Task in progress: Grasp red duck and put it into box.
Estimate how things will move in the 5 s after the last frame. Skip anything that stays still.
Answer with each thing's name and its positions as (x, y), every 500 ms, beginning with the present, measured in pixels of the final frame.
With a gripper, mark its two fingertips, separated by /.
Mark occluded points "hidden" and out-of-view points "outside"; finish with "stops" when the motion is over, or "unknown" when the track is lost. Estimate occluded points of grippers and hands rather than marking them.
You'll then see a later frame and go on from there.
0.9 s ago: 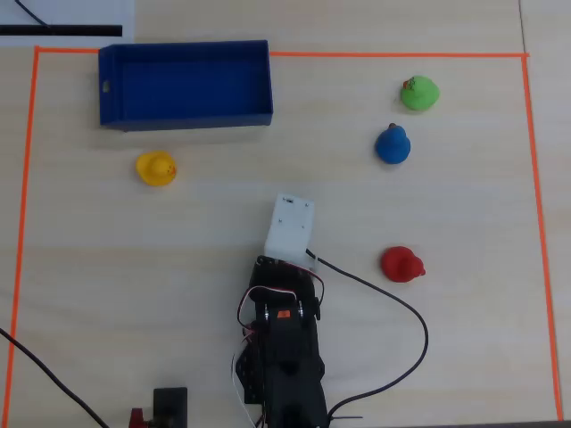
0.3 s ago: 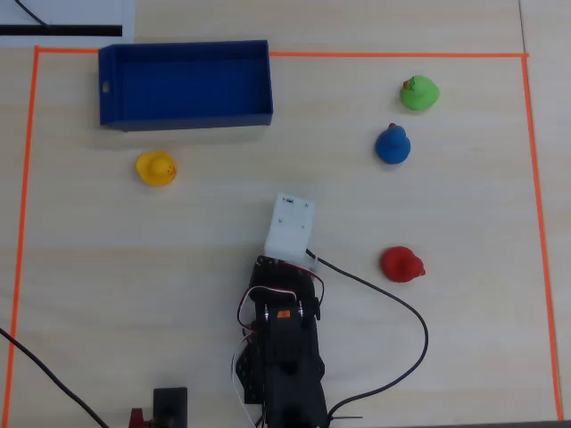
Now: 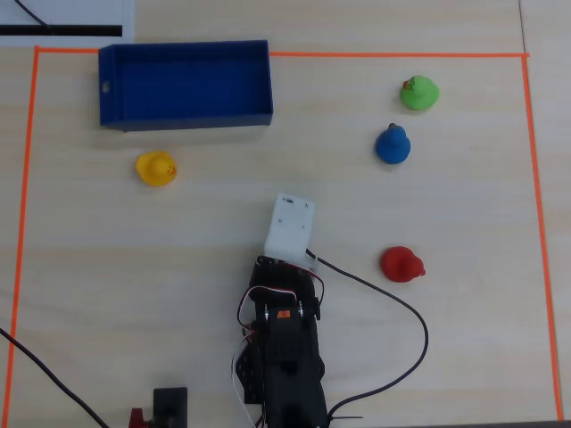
gripper: (278, 263)/(276, 262) (278, 263)/(276, 262) (278, 263)/(276, 262) (278, 263)/(275, 262) (307, 233)/(300, 229) (436, 223)/(406, 195) (454, 263)/(422, 231) (442, 279)/(412, 249) (429, 272)/(400, 242) (428, 265)/(400, 235) (424, 271)/(395, 242)

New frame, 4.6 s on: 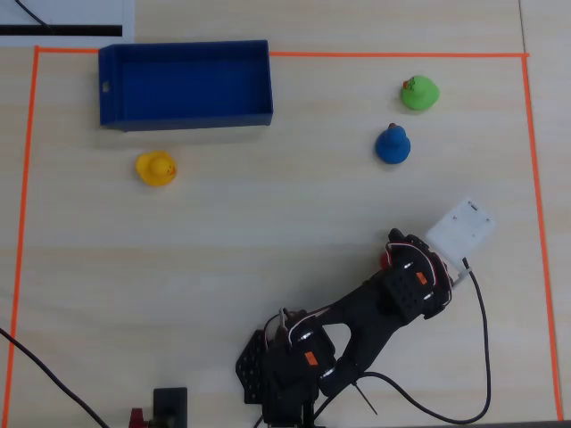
red rubber duck: (402, 265) (404, 265) (405, 266) (420, 252) (335, 199) (224, 129) (192, 73) (186, 101) stops
gripper: (428, 265)/(400, 235) (424, 273)/(396, 244) (413, 283)/(387, 259) (416, 277)/(410, 270) (367, 189)/(361, 182) (224, 138)/(216, 132) (192, 78)/(183, 73) (215, 77)/(181, 55) (307, 109)/(261, 77) (293, 236)/(254, 217) (291, 264)/(272, 256)

